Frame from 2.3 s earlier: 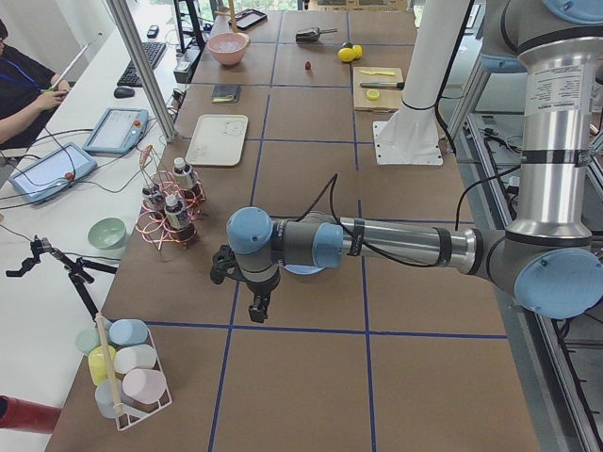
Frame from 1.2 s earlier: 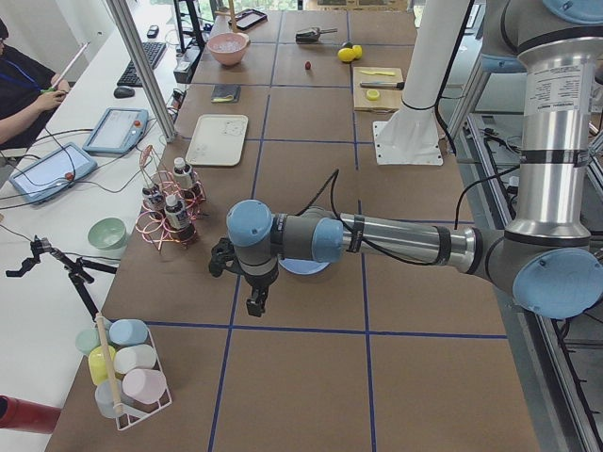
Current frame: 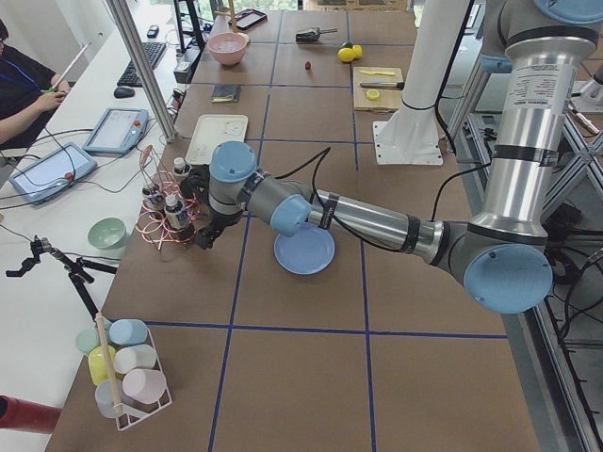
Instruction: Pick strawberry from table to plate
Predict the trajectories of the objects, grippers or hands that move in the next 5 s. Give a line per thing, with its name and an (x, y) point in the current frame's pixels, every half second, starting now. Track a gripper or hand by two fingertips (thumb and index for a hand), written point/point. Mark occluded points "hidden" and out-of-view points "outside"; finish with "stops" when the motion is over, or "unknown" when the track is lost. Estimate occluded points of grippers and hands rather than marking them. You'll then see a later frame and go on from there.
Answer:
blue plate: (304, 249) (304, 249) (304, 249) (304, 249) (304, 249) (300, 238) (286, 206) (279, 174) (288, 143) (300, 137) (305, 137)
reacher stick with green handle: (69, 69) (69, 69) (69, 69) (70, 70) (71, 71) (72, 73) (75, 78) (77, 81) hidden hidden hidden
human hand on the left: (58, 91)/(66, 94) (58, 91)/(66, 94) (59, 91)/(66, 94) (59, 91)/(67, 94) (58, 93)/(65, 96) (56, 95)/(64, 98) (56, 96)/(63, 99) (56, 98)/(62, 100) (56, 102)/(62, 102) stops
robot's left gripper: (210, 245)/(234, 223) (246, 252)/(263, 227) (275, 262)/(287, 238) (292, 273)/(296, 257) (297, 277)/(300, 263) (297, 273)/(298, 269) (290, 247)/(290, 247) (271, 188)/(271, 187) (285, 156)/(285, 155) (302, 154)/(302, 154) (303, 156)/(303, 155)

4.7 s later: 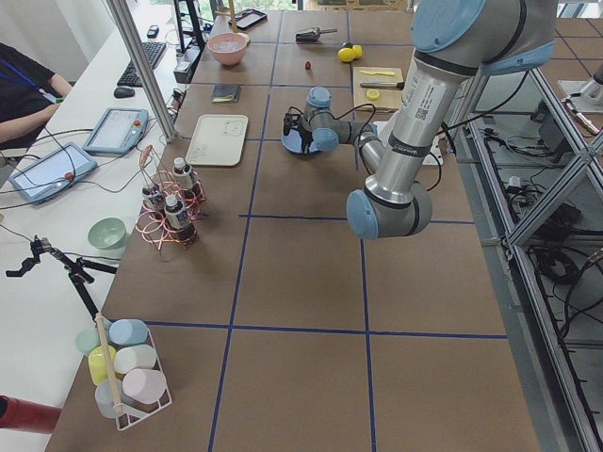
robot's left gripper: (302, 155)/(302, 154) (303, 156)/(303, 155) (302, 158)/(303, 150) (267, 166)/(276, 150) (218, 217)/(233, 197) (230, 301)/(245, 272) (254, 318)/(266, 286) stops
robot's right gripper: (296, 9)/(294, 2) (296, 9)/(294, 2) (295, 9)/(293, 1) (291, 10)/(288, 2) (288, 14)/(283, 6) (289, 21)/(283, 13) (291, 25)/(285, 18) (292, 27)/(287, 20) (296, 37)/(292, 29) (304, 53)/(300, 45) (306, 65)/(302, 56)

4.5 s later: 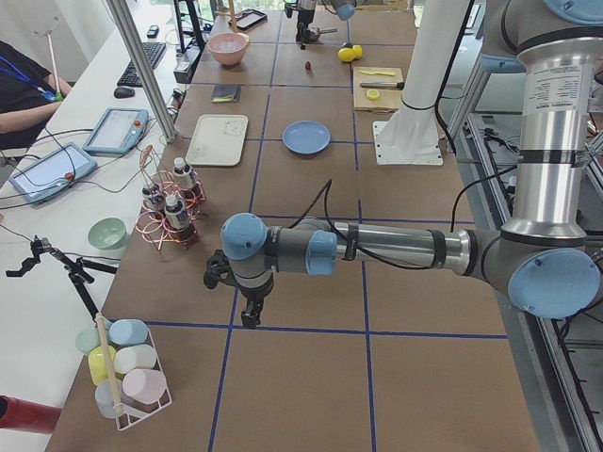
red strawberry: (308, 65) (308, 65) (308, 65) (308, 65) (308, 65) (308, 65) (301, 68) (297, 89) (294, 113) (298, 132) (302, 137)
robot's right gripper: (304, 54)/(300, 45) (306, 65)/(302, 56) (308, 71)/(304, 62) (309, 74)/(305, 65) (310, 75)/(306, 67) (309, 74)/(307, 70) (302, 76)/(300, 73) (292, 89)/(291, 86) (290, 114)/(291, 110) (296, 139)/(297, 135) (301, 144)/(302, 139)

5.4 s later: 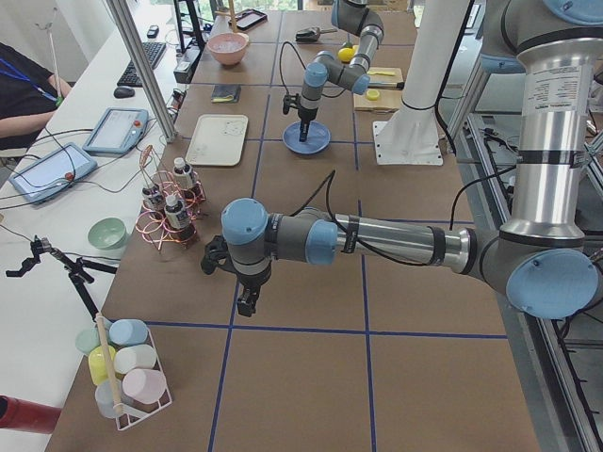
robot's right gripper: (302, 144)/(302, 139) (302, 144)/(303, 133) (288, 113)/(288, 101) (268, 65)/(265, 54) (289, 22)/(284, 14) (310, 12)/(307, 4) stops

